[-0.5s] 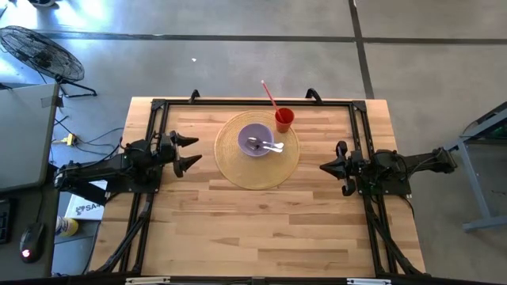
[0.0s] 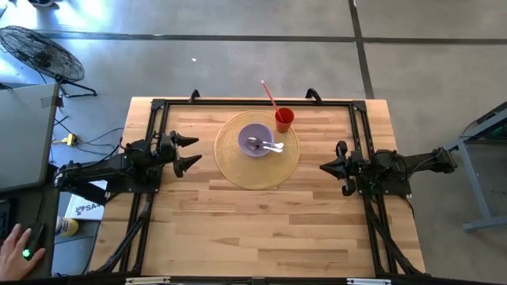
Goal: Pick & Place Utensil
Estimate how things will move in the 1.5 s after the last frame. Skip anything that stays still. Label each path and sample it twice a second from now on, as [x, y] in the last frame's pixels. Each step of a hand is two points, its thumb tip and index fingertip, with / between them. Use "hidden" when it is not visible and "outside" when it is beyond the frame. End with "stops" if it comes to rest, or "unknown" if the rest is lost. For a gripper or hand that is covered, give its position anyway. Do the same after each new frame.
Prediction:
human hand: [2, 248]/[18, 225] [10, 246]/[27, 229] stops

